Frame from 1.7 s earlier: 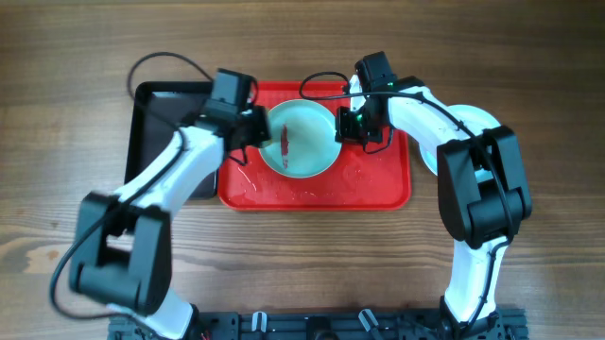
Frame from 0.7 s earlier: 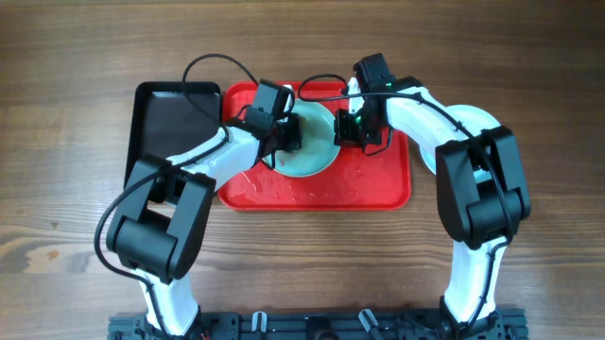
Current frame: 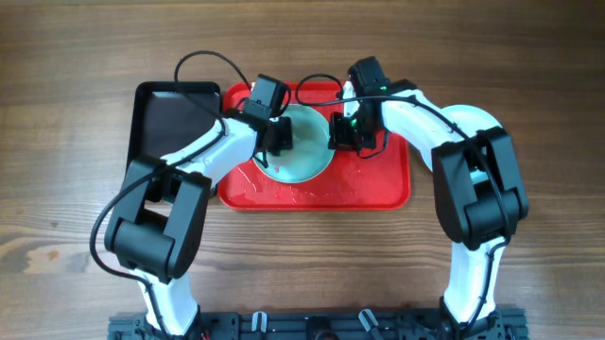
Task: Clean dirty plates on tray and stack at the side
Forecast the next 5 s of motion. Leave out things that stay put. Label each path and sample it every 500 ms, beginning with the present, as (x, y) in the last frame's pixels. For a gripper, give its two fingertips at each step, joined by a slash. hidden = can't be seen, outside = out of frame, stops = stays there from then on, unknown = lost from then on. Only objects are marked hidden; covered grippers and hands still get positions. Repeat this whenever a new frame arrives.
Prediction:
green and yellow sponge: (282, 140) (282, 137) (282, 135) (293, 138) (304, 142) (305, 141) (303, 138) (301, 136) (275, 143) (272, 159) (292, 147)
robot's left gripper: (280, 141)/(281, 141) (310, 146)/(310, 146) (269, 127)/(269, 127) (291, 160)/(291, 160) (315, 158)/(315, 158) (267, 131)/(267, 131) (287, 169)/(287, 169) (306, 143)/(306, 143) (270, 144)/(270, 144) (277, 161)/(277, 161) (296, 148)/(296, 148)

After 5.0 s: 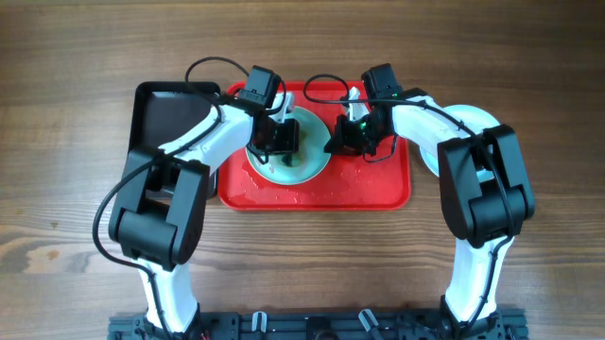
green and yellow sponge: (292, 147) (289, 157) (286, 168) (292, 166) (288, 142) (276, 152) (299, 160) (286, 160) (273, 160) (263, 145) (259, 143)
robot's left gripper: (296, 148)/(296, 148) (293, 159)/(293, 159) (278, 165)/(278, 165) (300, 173)/(300, 173) (287, 123)/(288, 123) (256, 161)/(257, 161) (307, 162)/(307, 162) (279, 145)/(279, 145) (274, 160)/(274, 160) (267, 145)/(268, 145) (258, 142)/(258, 142)

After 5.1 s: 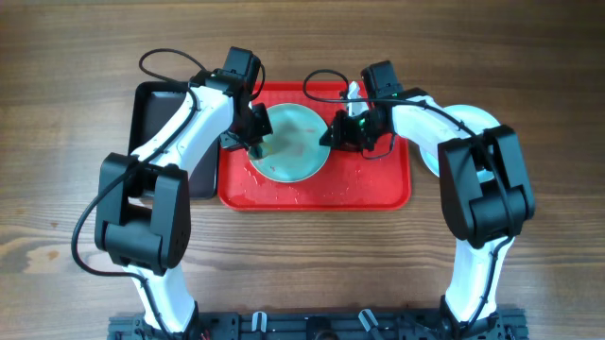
light green plate: (288, 143) (290, 133) (347, 119) (382, 104) (372, 104) (354, 114) (336, 127) (317, 151) (313, 156) (312, 140) (311, 132)
green and yellow sponge: (258, 143) (257, 139) (258, 140) (258, 140) (258, 140) (258, 140) (258, 140) (258, 140) (258, 140) (258, 140) (273, 137)
robot's left gripper: (257, 141)/(257, 141) (257, 135)/(257, 135) (257, 135)/(257, 135) (257, 135)/(257, 135) (257, 135)/(257, 135) (257, 135)/(257, 135) (256, 136)/(256, 135) (256, 136)/(256, 135) (256, 136)/(256, 135) (256, 136)/(256, 135) (273, 119)/(273, 119)
robot's right gripper: (322, 143)/(329, 145) (328, 140)/(329, 140) (392, 123)/(392, 123) (426, 107)/(426, 107) (418, 95)/(418, 95) (415, 95)/(415, 95) (369, 132)/(369, 132) (334, 134)/(356, 134) (335, 129)/(349, 127) (348, 144)/(348, 144) (349, 149)/(349, 149)

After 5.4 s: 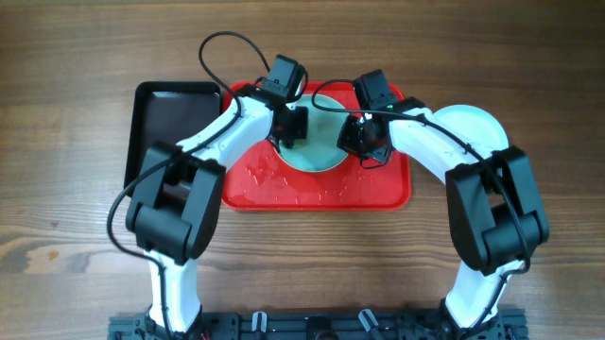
light green plate: (311, 132) (310, 136) (309, 138) (308, 138) (308, 136) (310, 136) (308, 136) (305, 138) (334, 136) (374, 103) (387, 81)
green and yellow sponge: (293, 133) (294, 135) (295, 137) (314, 135) (294, 126) (305, 143) (286, 123) (257, 117) (249, 114) (246, 121) (247, 121)
robot's left gripper: (294, 129)/(294, 129) (299, 97)/(299, 97) (292, 129)/(292, 129) (316, 139)/(317, 139) (287, 119)/(287, 119) (307, 157)/(307, 157) (290, 123)/(290, 123) (257, 109)/(258, 109) (246, 105)/(246, 105) (245, 114)/(245, 114) (245, 114)/(245, 114)
robot's right gripper: (349, 149)/(349, 149) (347, 147)/(348, 147) (348, 149)/(348, 150) (348, 150)/(348, 150) (347, 150)/(347, 150) (347, 150)/(347, 150) (346, 150)/(347, 150) (344, 151)/(344, 151) (383, 136)/(383, 136) (412, 107)/(412, 107) (420, 91)/(420, 91)

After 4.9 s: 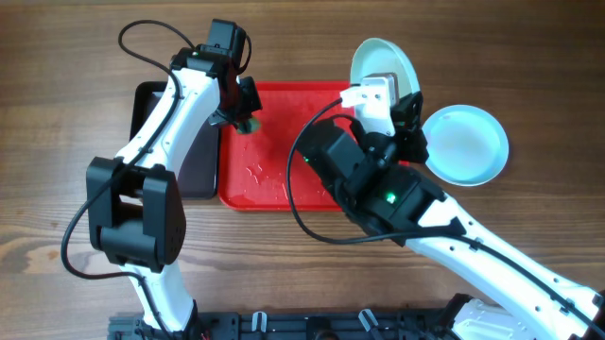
light green plate: (386, 83) (390, 74) (388, 74) (376, 76) (381, 82) (379, 104) (406, 119) (457, 129) (463, 145) stops
green and yellow sponge: (247, 121) (247, 121) (247, 121) (247, 121) (247, 121) (247, 121) (247, 121) (247, 121) (236, 124) (211, 133) (185, 142)
robot's left gripper: (245, 114)/(245, 114) (245, 114)/(245, 114) (245, 114)/(245, 114) (245, 114)/(245, 114) (245, 114)/(246, 114) (245, 114)/(246, 114) (246, 113)/(246, 113) (246, 113)/(246, 113) (245, 115)/(245, 115) (189, 115)/(189, 114) (181, 135)/(181, 134)
robot's right gripper: (418, 94)/(419, 94) (422, 87)/(422, 87) (419, 86)/(420, 86) (405, 84)/(405, 84) (412, 84)/(412, 84) (392, 114)/(392, 114) (467, 112)/(467, 113) (503, 154)/(503, 154) (479, 145)/(503, 163) (418, 132)/(446, 143) (398, 129)/(428, 138)

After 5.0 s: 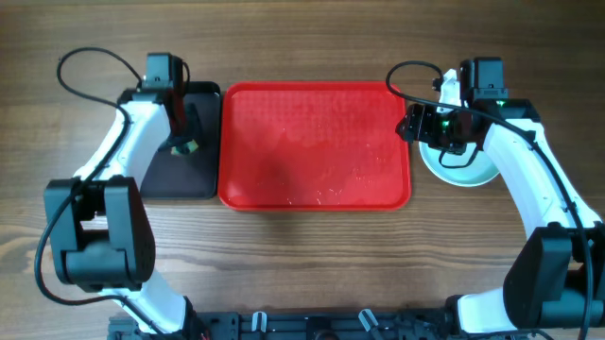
robot's left gripper: (181, 135)/(181, 134) (165, 148)/(205, 138) (129, 98)/(179, 82) (120, 101)/(173, 84) (120, 101)/(173, 85) (120, 101)/(173, 85) (120, 101)/(173, 85) (120, 101)/(173, 85) (120, 101)/(173, 85) (113, 98)/(169, 81) (41, 175)/(113, 151)
robot's right gripper: (398, 129)/(428, 138) (398, 129)/(428, 138) (406, 99)/(440, 107) (446, 104)/(503, 102) (461, 151)/(525, 144) (444, 152)/(505, 136) (413, 178)/(461, 164) (409, 182)/(455, 169) stops

